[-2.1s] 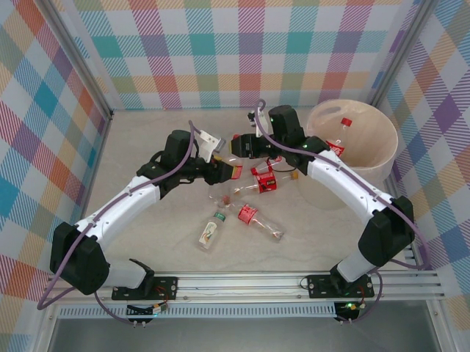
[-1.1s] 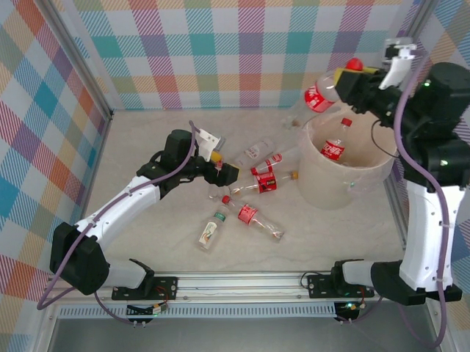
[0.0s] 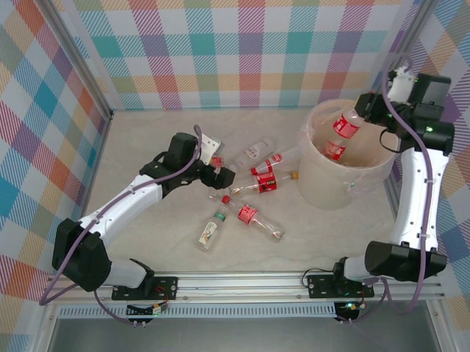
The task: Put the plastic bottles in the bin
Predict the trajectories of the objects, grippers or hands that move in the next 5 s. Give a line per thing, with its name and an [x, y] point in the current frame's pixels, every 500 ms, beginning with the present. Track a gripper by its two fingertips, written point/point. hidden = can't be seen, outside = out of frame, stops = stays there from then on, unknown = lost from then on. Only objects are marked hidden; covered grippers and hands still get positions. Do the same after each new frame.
clear cola bottle with red cap: [343, 131] [334, 143] [328, 150] [326, 148] stops
clear cola bottle with red cap: [333, 150] [342, 152] [346, 153] [345, 153] [345, 153] [345, 153] [345, 153] [345, 153] [345, 153] hidden hidden
clear cola bottle with red cap: [216, 173] [216, 173] [216, 173] [216, 173] [216, 173] [216, 173] [216, 173] [215, 172] [213, 159] [211, 146] [220, 147]
robot's left gripper: [213, 162]/[233, 175] [213, 164]/[233, 177] [213, 167]/[233, 179] [210, 165]/[231, 177] [208, 170]/[229, 178] [208, 181]/[227, 183] [206, 187]/[223, 186] [208, 187]/[220, 186] [206, 176]/[216, 176] [206, 164]/[215, 165] [226, 167]/[233, 171]
robot's right gripper: [358, 102]/[366, 104] [339, 124]/[347, 125] [333, 127]/[340, 128] [335, 118]/[359, 121] [338, 123]/[367, 126] [336, 144]/[364, 147] [334, 148]/[361, 152] [332, 151]/[361, 155] [328, 149]/[355, 152] [273, 155]/[299, 150] [240, 140]/[263, 138]

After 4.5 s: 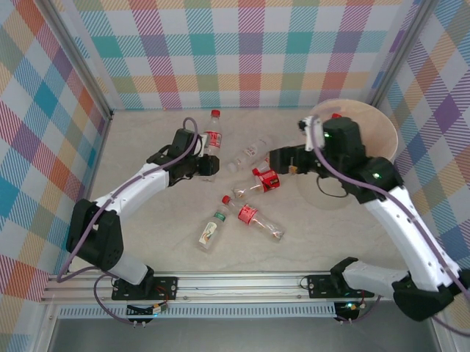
clear cola bottle with red cap: [211, 146] [220, 147] [228, 148] [239, 144] [263, 121] [289, 111] [319, 120] [349, 128] [347, 140] [340, 148] [340, 150]
robot's left gripper: [206, 164]/[215, 164] [226, 167]/[234, 171] [228, 165]/[235, 170] [228, 166]/[235, 172] [223, 164]/[241, 179] [219, 165]/[239, 178] [217, 169]/[237, 182] stops
robot's right gripper: [272, 155]/[298, 150] [239, 140]/[263, 138] [236, 132]/[254, 133] [233, 134]/[246, 135] [240, 124]/[252, 124] [321, 77]/[339, 75] [373, 89]/[396, 89] [361, 112]/[378, 114] [343, 125]/[358, 127] [337, 133]/[351, 135] [335, 131]/[361, 135]

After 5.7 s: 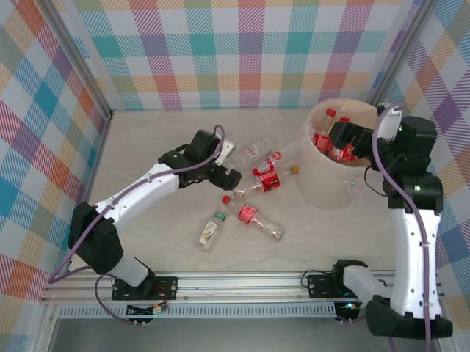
small tea bottle with green neck band: [211, 230] [211, 230] [211, 230] hidden [222, 170] [231, 168] [239, 166] [251, 149] [297, 127] [360, 121] [367, 137]
robot's left gripper: [214, 165]/[236, 178] [195, 206]/[219, 214] [197, 234]/[220, 243] [200, 238]/[212, 243] [204, 194]/[217, 200] [224, 176]/[235, 183] [228, 171]/[239, 179] [225, 166]/[246, 181] [222, 166]/[244, 179] [219, 169]/[242, 181] [216, 169]/[240, 178]
robot's right gripper: [335, 126]/[361, 132] [327, 131]/[351, 133] [327, 133]/[350, 134] [324, 130]/[347, 133] [275, 140]/[294, 134] [237, 144]/[254, 143] [237, 146]/[249, 146] [240, 141]/[248, 141] [308, 92]/[321, 91] [375, 100]/[389, 102] [364, 123]/[376, 125]

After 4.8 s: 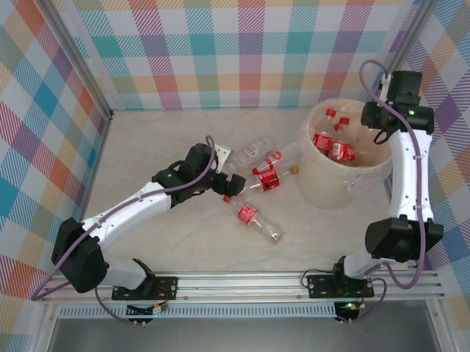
small tea bottle with green neck band: [369, 133] [363, 142] [360, 146] [359, 144] stops
clear cola bottle with red cap: [253, 219] [253, 219] [253, 219] [253, 219] [253, 219] [253, 219] [258, 216] [261, 214] [263, 213] [254, 207] [243, 196]
robot's left gripper: [217, 169]/[240, 180] [217, 168]/[240, 178] [218, 168]/[241, 177] [218, 169]/[241, 179] [215, 177]/[239, 181] [226, 208]/[241, 191] [240, 219]/[251, 201] [250, 217]/[257, 200] [251, 216]/[256, 203] [243, 209]/[251, 200] [230, 184]/[245, 187]
robot's right gripper: [369, 115]/[382, 116] [363, 129]/[375, 130] [351, 133]/[371, 135] [350, 127]/[376, 132] [346, 135]/[374, 141] [342, 148]/[370, 154] [344, 151]/[372, 156] [343, 152]/[371, 157] [343, 152]/[371, 157] [344, 150]/[371, 154] [318, 149]/[340, 148]

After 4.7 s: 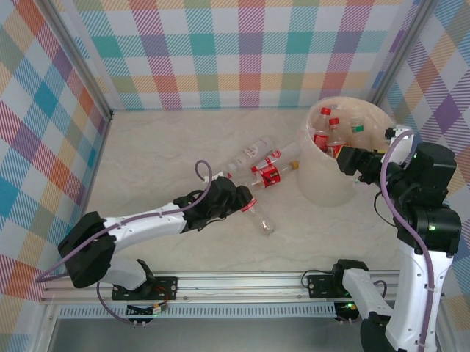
clear cola bottle with red cap: [250, 205] [238, 191] [242, 191] [248, 187] [254, 183] [262, 172] [300, 133] [351, 125] [352, 139] [350, 144] [350, 144]
robot's left gripper: [236, 201]/[248, 194] [229, 182]/[243, 187] [235, 181]/[247, 190] [242, 178]/[253, 187] [247, 174]/[257, 182] [243, 165]/[261, 179] [196, 155]/[221, 160] [201, 164]/[224, 172] [197, 164]/[219, 176] [196, 167]/[217, 180] [197, 168]/[218, 181]
robot's right gripper: [343, 147]/[370, 150] [292, 156]/[310, 151] [261, 165]/[274, 162] [245, 168]/[256, 165] [243, 167]/[251, 164] [249, 161]/[257, 159] [303, 96]/[317, 94] [357, 86]/[375, 87] [343, 115]/[358, 117] [343, 122]/[357, 125] [343, 122]/[359, 125]

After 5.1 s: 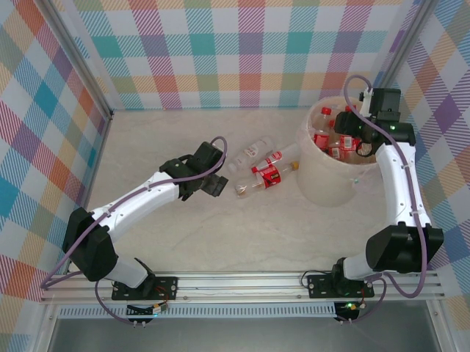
robot's left gripper: [197, 168]/[218, 182] [197, 169]/[218, 182] [198, 169]/[219, 183] [219, 171]/[240, 188] [246, 179]/[264, 196] [252, 185]/[269, 201] [253, 195]/[265, 208] [250, 195]/[261, 207] [253, 172]/[268, 190] [249, 179]/[261, 193] [240, 191]/[250, 201]
robot's right gripper: [340, 123]/[361, 127] [345, 125]/[366, 128] [353, 132]/[369, 136] [343, 129]/[369, 135] [334, 142]/[357, 144] [335, 155]/[359, 158] [337, 158]/[362, 160] stops

